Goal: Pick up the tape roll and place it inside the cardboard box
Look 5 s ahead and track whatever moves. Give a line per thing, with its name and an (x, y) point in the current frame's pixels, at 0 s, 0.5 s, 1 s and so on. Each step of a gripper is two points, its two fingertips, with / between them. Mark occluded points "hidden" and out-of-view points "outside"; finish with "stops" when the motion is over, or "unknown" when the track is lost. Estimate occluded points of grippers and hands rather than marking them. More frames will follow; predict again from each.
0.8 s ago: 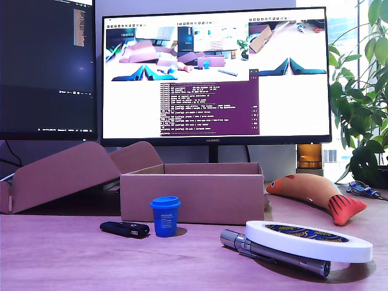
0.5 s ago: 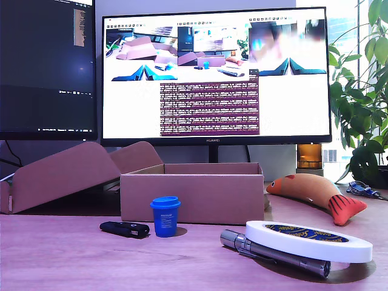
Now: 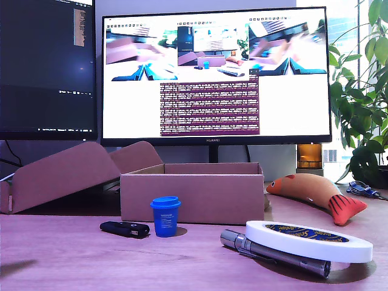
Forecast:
white tape roll: (309, 241) (309, 241) (309, 241) (309, 241) (309, 241) (308, 242) (315, 244) (309, 228) (279, 183) (250, 149) (227, 158)
right gripper: outside outside (301, 162)/(321, 172) (269, 167)/(302, 175) (269, 223)/(298, 219) (274, 258)/(299, 247) (284, 266)/(301, 255) (277, 244)/(289, 235) (245, 189)/(256, 182) (215, 147)/(225, 142) (195, 159)/(204, 154)

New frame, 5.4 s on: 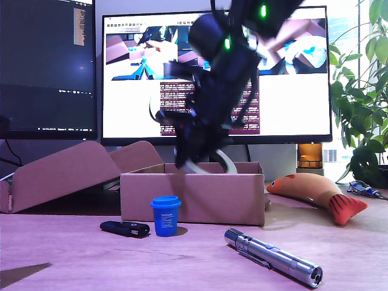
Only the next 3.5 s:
white tape roll: (209, 164) (225, 169) (210, 186) hidden hidden hidden hidden hidden
right gripper: (178, 169)/(187, 163) (198, 168)/(208, 164) (197, 169)/(210, 168) (210, 160)/(213, 159) (224, 100)/(228, 100) (267, 75)/(270, 75) (335, 96)/(338, 95) outside

